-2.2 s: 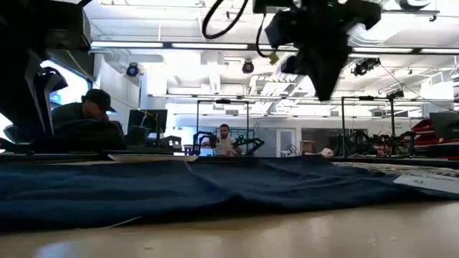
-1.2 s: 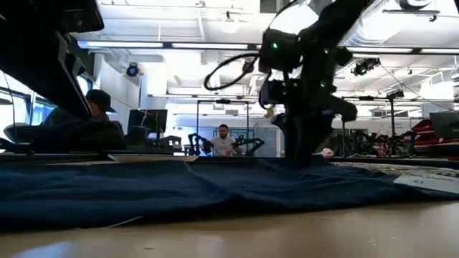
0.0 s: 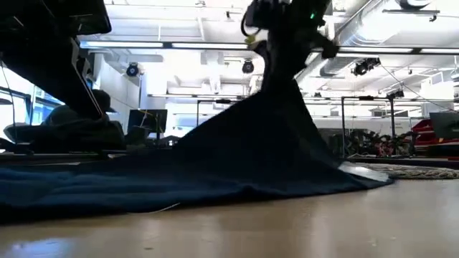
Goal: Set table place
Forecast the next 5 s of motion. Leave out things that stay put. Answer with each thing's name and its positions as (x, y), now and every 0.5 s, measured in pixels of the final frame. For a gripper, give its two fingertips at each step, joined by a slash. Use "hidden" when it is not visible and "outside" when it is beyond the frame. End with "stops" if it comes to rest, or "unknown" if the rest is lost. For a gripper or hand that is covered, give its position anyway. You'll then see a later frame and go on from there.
dark blue cloth napkin: (212, 166) (191, 180) (183, 185) (176, 182) (169, 185) (163, 193) (157, 201) (169, 205) (194, 205) (219, 206) (232, 206)
left gripper: (98, 120)/(103, 117) (133, 102)/(137, 98) (199, 132)/(203, 129) (209, 152)/(214, 151) (191, 147)/(197, 145) (188, 143)/(193, 141) (184, 139)/(189, 136) (177, 136)/(182, 134) (168, 135)/(173, 133) (158, 134)/(163, 132) (192, 147)/(198, 145)
right gripper: (273, 97)/(279, 99) (270, 113)/(276, 115) (285, 97)/(290, 100) (309, 72)/(315, 75) (303, 78)/(309, 82) (277, 100)/(283, 105) (251, 121)/(256, 127) (261, 143)/(269, 149) (296, 166)/(307, 171) (331, 189)/(345, 193) (353, 202)/(368, 206)

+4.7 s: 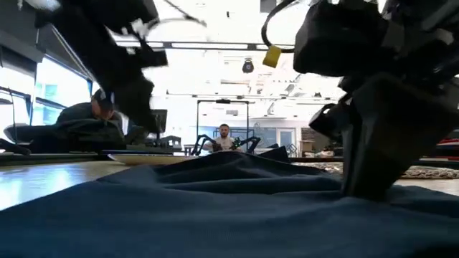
dark blue cloth napkin: (229, 206) (233, 206) (230, 208) (229, 208) (226, 209) (226, 209) (240, 208) (255, 209) (269, 209) (219, 206) (219, 206)
left gripper: (154, 133)/(159, 132) (217, 156)/(223, 153) (137, 153)/(143, 152) (143, 133)/(149, 132) (106, 155)/(113, 154) (106, 162)/(114, 161) (60, 158)/(68, 156) (139, 114)/(145, 110) (106, 188)/(118, 175) (95, 124)/(100, 121) (93, 132)/(99, 128)
right gripper: (345, 198)/(360, 202) (359, 204)/(373, 209) (374, 208)/(387, 216) (375, 207)/(387, 216) (370, 203)/(381, 212) (369, 202)/(379, 211) (361, 196)/(372, 205) (254, 106)/(259, 113) (215, 165)/(221, 168) (222, 115)/(226, 120) (217, 123)/(222, 128)

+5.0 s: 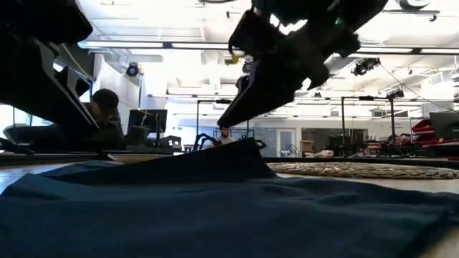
dark blue cloth napkin: (219, 206) (207, 206) (194, 202) (203, 193) (207, 189) (206, 186) (205, 186) (203, 181) (180, 153) (163, 110) (147, 68)
left gripper: (93, 132)/(99, 128) (99, 136)/(105, 132) (105, 142)/(111, 137) (113, 153)/(119, 147) (111, 165)/(117, 155) (113, 162)/(119, 154) (117, 156)/(123, 150) (124, 141)/(129, 136) (133, 109)/(138, 105) outside outside
right gripper: (217, 123)/(222, 128) (220, 148)/(230, 156) (232, 145)/(238, 153) (236, 129)/(242, 136) (233, 116)/(239, 122) (226, 116)/(235, 121) (224, 126)/(236, 131) (231, 135)/(241, 141) (235, 115)/(241, 118) outside outside

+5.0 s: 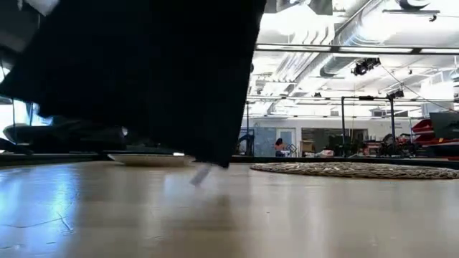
dark blue cloth napkin: (147, 68) (121, 84) (115, 89) (138, 123) (164, 165) (164, 165) (164, 164) (165, 161) (154, 149) stops
left gripper: outside outside outside outside (112, 26)/(117, 22) (111, 131)/(124, 126) (98, 138)/(113, 132) (82, 120)/(99, 113) (83, 106)/(105, 95) (100, 130)/(119, 122) (110, 130)/(122, 123)
right gripper: outside outside (179, 27)/(184, 32) (185, 32)/(193, 40) (193, 51)/(204, 64) (195, 114)/(198, 134) (186, 136)/(191, 152) (174, 149)/(184, 156) (153, 123)/(159, 128) stops

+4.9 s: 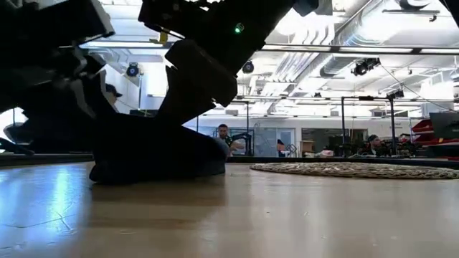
dark blue cloth napkin: (154, 149) (154, 148) (153, 122) (136, 116) (136, 116) (136, 116) (136, 116) (145, 100) (156, 80) (169, 76) (176, 121)
left gripper: (109, 132)/(122, 123) (116, 125)/(122, 120) (131, 70)/(136, 65) (138, 53)/(143, 48) (138, 53)/(143, 48) (139, 54)/(144, 49) (139, 54)/(144, 49) outside outside outside (153, 95)/(158, 91)
right gripper: (151, 125)/(158, 130) (150, 123)/(156, 128) (167, 71)/(173, 76) (175, 64)/(200, 71) (154, 92)/(192, 105) (169, 128)/(209, 133) (175, 157)/(205, 162) (197, 126)/(217, 131) (223, 81)/(235, 86) (246, 51)/(252, 55) (234, 93)/(240, 96)

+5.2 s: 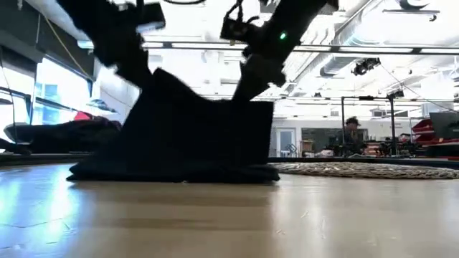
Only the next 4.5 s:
dark blue cloth napkin: (179, 139) (164, 148) (137, 141) (105, 131) (97, 125) (106, 133) (113, 146) (111, 159) (113, 163) (115, 165)
left gripper: (153, 95)/(158, 91) (135, 118)/(141, 114) (118, 107)/(126, 102) (111, 68)/(119, 63) (99, 52)/(108, 47) (96, 84)/(104, 79) (96, 105)/(103, 100) (92, 119)/(99, 115) (85, 132)/(92, 128) (76, 146)/(85, 143)
right gripper: (229, 110)/(235, 113) (237, 125)/(244, 129) (239, 115)/(245, 119) (232, 101)/(239, 105) (197, 104)/(207, 114) (184, 113)/(194, 123) (170, 105)/(177, 111) (151, 97)/(157, 104) (160, 120)/(164, 124) (144, 158)/(150, 163)

